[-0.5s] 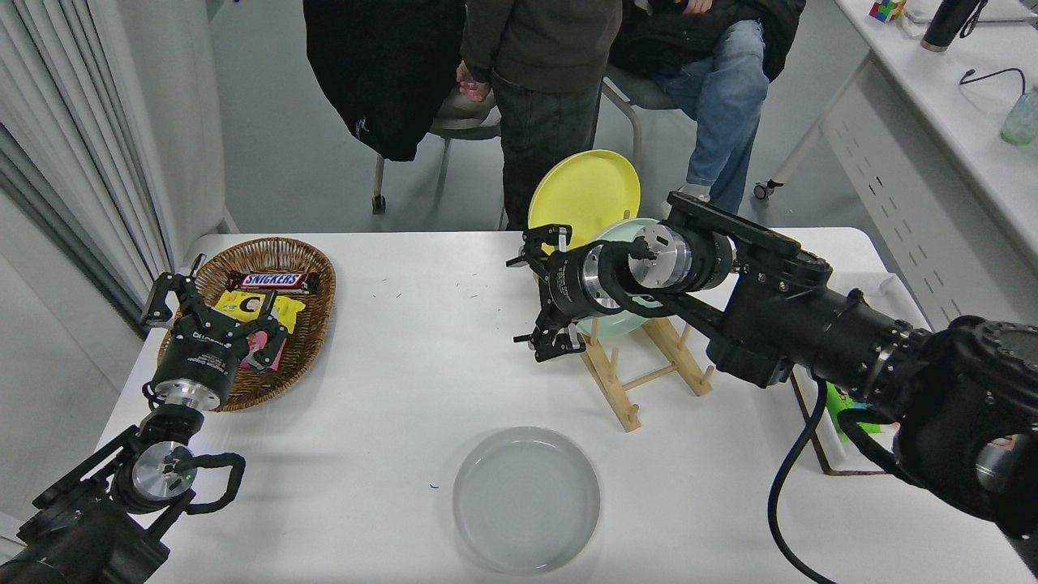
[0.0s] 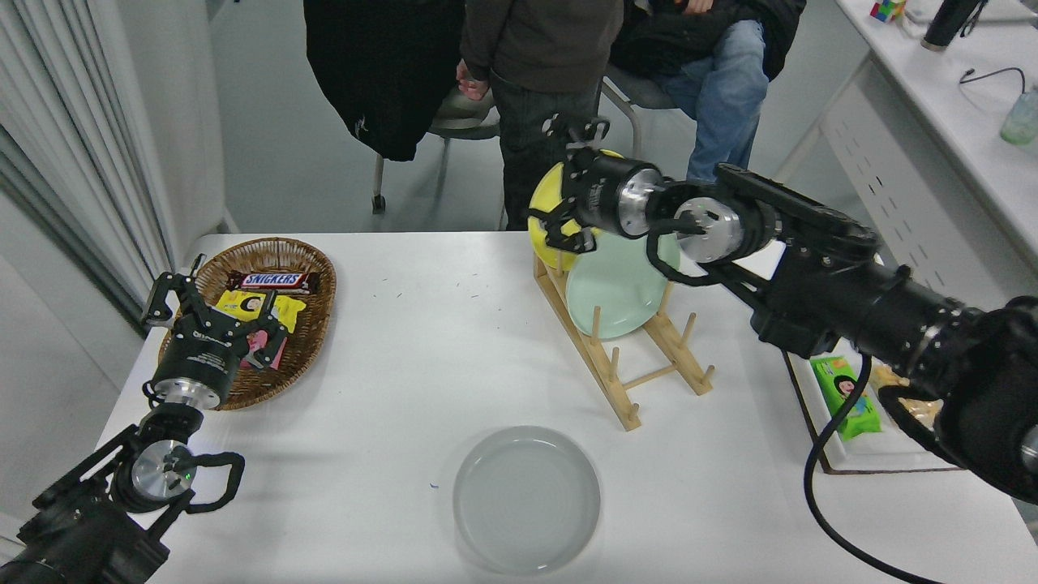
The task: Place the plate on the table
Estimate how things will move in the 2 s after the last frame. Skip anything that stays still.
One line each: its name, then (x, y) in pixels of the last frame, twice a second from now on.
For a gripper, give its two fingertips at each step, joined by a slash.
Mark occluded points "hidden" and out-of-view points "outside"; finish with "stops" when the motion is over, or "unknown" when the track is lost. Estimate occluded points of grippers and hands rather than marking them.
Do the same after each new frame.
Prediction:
robot's right gripper: (563, 93)/(550, 168) outside/(655, 70) (765, 97)/(719, 161) (805, 186)/(754, 237) (858, 227)/(796, 266)

